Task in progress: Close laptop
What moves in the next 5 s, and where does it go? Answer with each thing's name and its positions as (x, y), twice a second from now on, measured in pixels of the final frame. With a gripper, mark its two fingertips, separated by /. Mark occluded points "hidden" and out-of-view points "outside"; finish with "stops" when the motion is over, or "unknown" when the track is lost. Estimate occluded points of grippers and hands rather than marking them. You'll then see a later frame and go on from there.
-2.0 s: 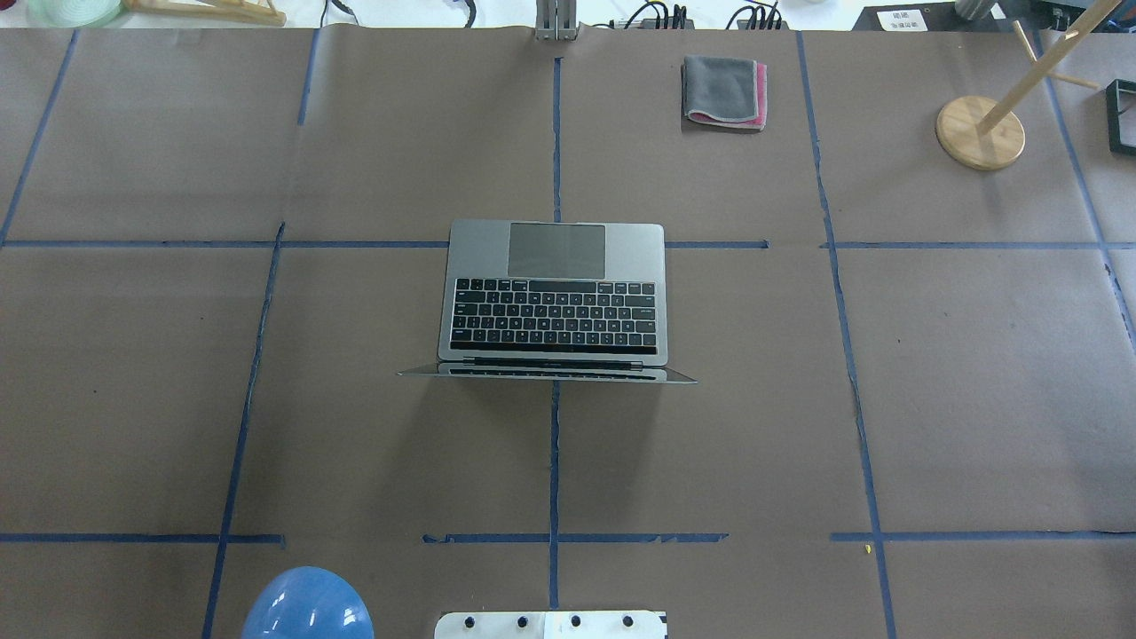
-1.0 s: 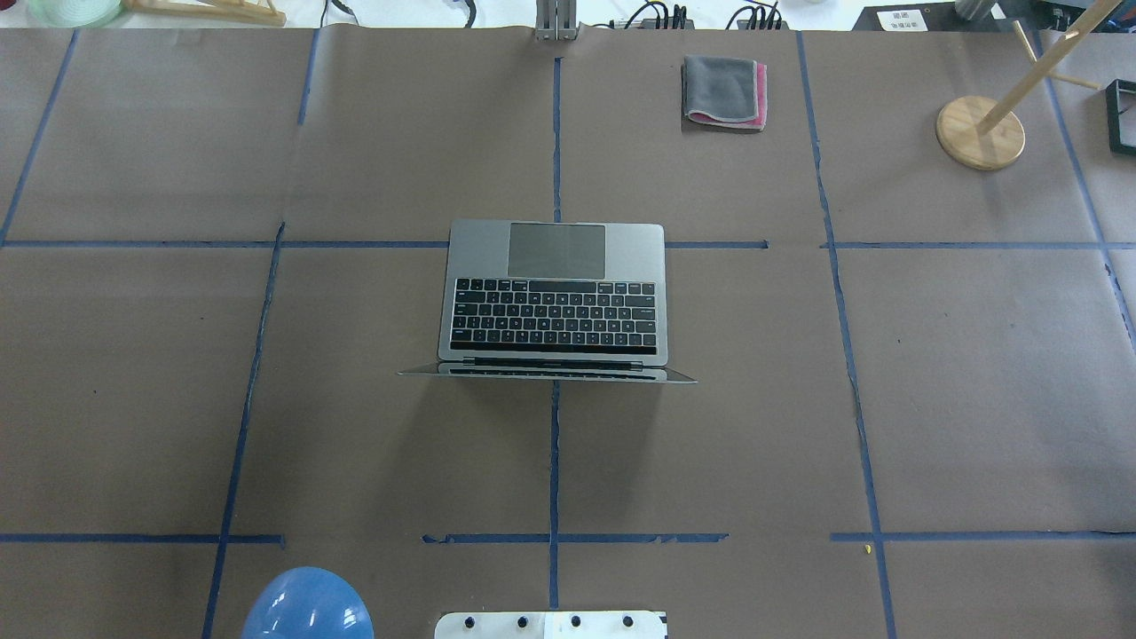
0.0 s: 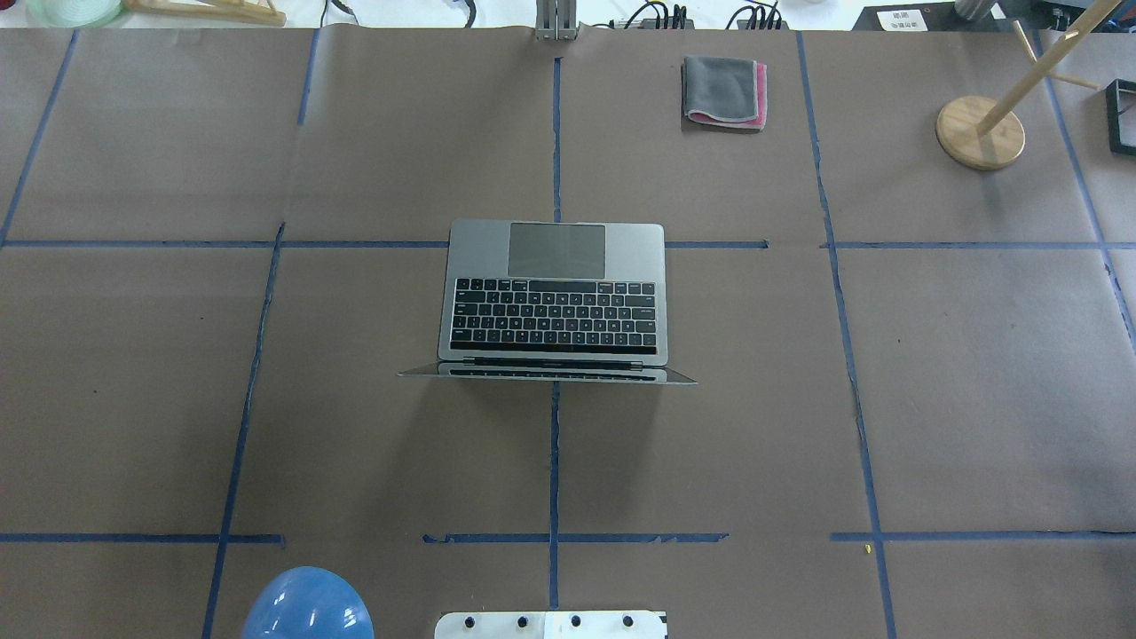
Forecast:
robot's left gripper: outside (48, 311)/(98, 323) (169, 378)/(215, 388) (302, 427)/(348, 431) (395, 451)/(430, 453) (436, 450)/(437, 450) (445, 436)/(445, 436) (439, 402)/(439, 402) (441, 361)/(442, 361) (442, 350)/(442, 350) (437, 340)/(437, 340)
robot's right gripper: outside (1006, 332)/(1053, 325) (879, 397)/(924, 389) (785, 454)/(833, 442) (713, 457)/(745, 453) (671, 451)/(676, 451) (655, 434)/(656, 434) (657, 419)/(657, 419) (647, 390)/(647, 390) (645, 348)/(645, 348) (648, 317)/(648, 317)

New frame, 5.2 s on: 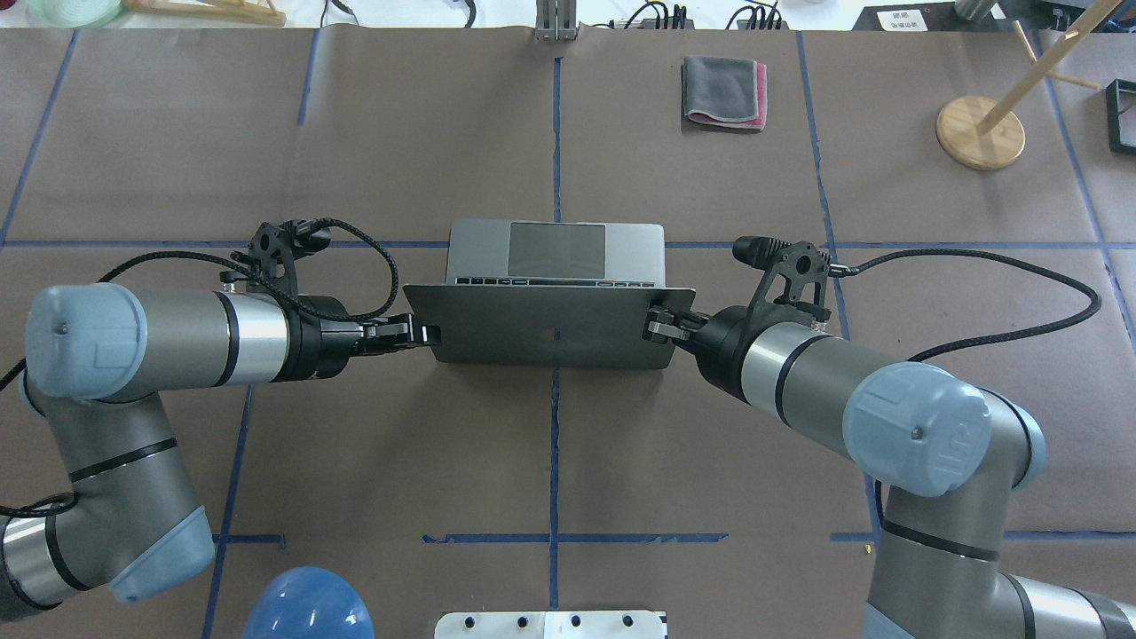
robot's left gripper: (438, 335)/(439, 335) (448, 312)/(448, 312) (456, 292)/(456, 292) (457, 288)/(457, 288) (459, 290)/(459, 290) (450, 285)/(462, 283) (384, 279)/(437, 264) (246, 294)/(308, 289) outside/(49, 313) outside outside
robot's right gripper: (649, 312)/(649, 312) (643, 295)/(643, 296) (637, 282)/(637, 282) (640, 283)/(640, 283) (638, 292)/(639, 292) (636, 303)/(644, 305) (644, 296)/(696, 304) (710, 296)/(778, 291) (852, 298)/(920, 281) (1106, 295)/outside outside

